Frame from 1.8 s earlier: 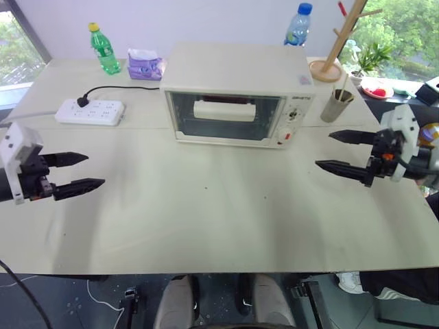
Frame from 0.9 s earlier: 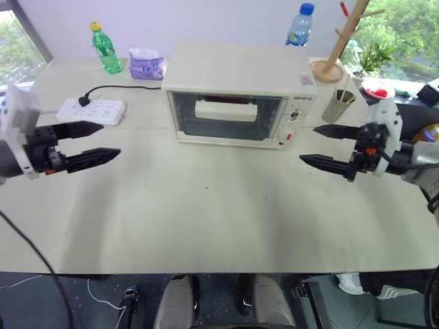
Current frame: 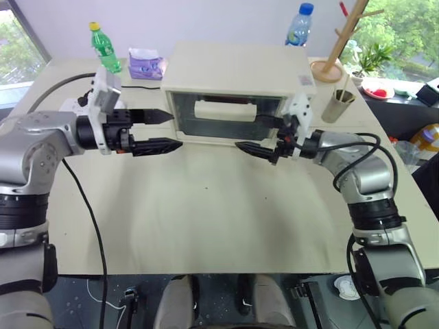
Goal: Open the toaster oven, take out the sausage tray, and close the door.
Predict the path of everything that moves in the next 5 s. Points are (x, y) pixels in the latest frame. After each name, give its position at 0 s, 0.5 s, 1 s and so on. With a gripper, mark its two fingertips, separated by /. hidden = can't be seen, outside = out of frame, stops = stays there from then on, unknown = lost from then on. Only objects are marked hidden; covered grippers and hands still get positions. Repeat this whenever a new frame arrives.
glass toaster oven door: (224, 119) (223, 130) (223, 137) (223, 140) (222, 153) (222, 163) (222, 167) (222, 167) (218, 167) stops
left gripper: (175, 117)/(183, 143) (180, 100)/(190, 122) (183, 101)/(190, 112) (186, 116)/(190, 120) (186, 141)/(190, 145) (188, 157)/(191, 161) (175, 143)/(182, 155) (157, 125)/(169, 145) (158, 126)/(170, 148) (160, 126)/(173, 148) (164, 124)/(176, 147)
right gripper: (251, 118)/(235, 143) (243, 135)/(227, 161) (239, 144)/(222, 170) (250, 149)/(233, 173) (290, 157)/(275, 183) (315, 153)/(300, 179) (313, 141)/(296, 166) (270, 133)/(252, 152) (226, 119)/(216, 133) (210, 111)/(207, 122) (209, 114)/(208, 119)

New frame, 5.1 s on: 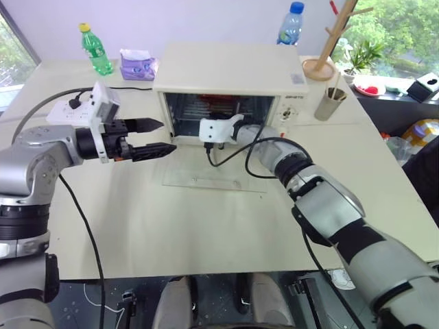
metal baking tray: (218, 108) (216, 108) (220, 122) (224, 135) (226, 147) (213, 164) (209, 168) (213, 164) (215, 162) (206, 165) (162, 180)
red sausage: (215, 98) (213, 98) (216, 111) (219, 125) (216, 136) (201, 152) (198, 155) (202, 149) (206, 152) (202, 164) (168, 191)
red sausage: (237, 106) (235, 106) (239, 120) (244, 133) (244, 142) (233, 155) (230, 158) (234, 152) (242, 152) (234, 154) (195, 163)
left gripper: (165, 124)/(177, 147) (172, 119)/(182, 138) (174, 118)/(183, 137) (176, 117)/(185, 135) (159, 139)/(165, 145) (171, 169)/(176, 171) (188, 181)/(192, 182) (193, 184)/(196, 183) (195, 184)/(197, 182) (187, 188)/(189, 186) (147, 207)/(148, 205)
right gripper: (209, 115)/(209, 118) (207, 115)/(206, 118) (210, 132)/(210, 135) (212, 149)/(213, 151) (217, 163)/(219, 166) (208, 181)/(210, 184) (205, 184)/(207, 187) (209, 182)/(211, 185) (212, 181)/(213, 184) (234, 176)/(234, 199) (274, 176)/(269, 199)

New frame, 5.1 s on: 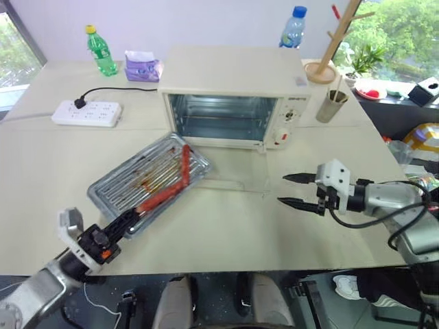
glass toaster oven door: (219, 167) (219, 167) (219, 163) (224, 155) (223, 156) (223, 156) (226, 119) (226, 119) (227, 119) (227, 119) (223, 119)
metal baking tray: (151, 184) (87, 194) (74, 193) (95, 192) (100, 190) (96, 190) (97, 191) (155, 182) (207, 180) (219, 191) (215, 191)
red sausage: (160, 197) (109, 206) (99, 204) (117, 206) (120, 204) (117, 204) (117, 206) (160, 201) (202, 201) (215, 210) (211, 195)
red sausage: (186, 165) (123, 165) (111, 163) (132, 167) (137, 166) (134, 165) (136, 167) (191, 171) (239, 182) (248, 199) (246, 196)
left gripper: (138, 212)/(139, 209) (89, 230)/(89, 227) (79, 226)/(79, 223) (95, 221)/(96, 218) (98, 217)/(99, 215) (95, 217)/(95, 215) (95, 219)/(95, 216) (138, 206)/(140, 204) (181, 197)/(183, 195) (195, 199)/(197, 197) (160, 202)/(167, 193)
right gripper: (282, 177)/(276, 199) (279, 172)/(273, 189) (268, 161)/(261, 177) (274, 159)/(267, 176) (279, 168)/(272, 184) (260, 165)/(252, 182) (259, 146)/(251, 162) (280, 169)/(274, 191) (311, 175)/(298, 208) (317, 176)/(300, 208) (307, 170)/(292, 200)

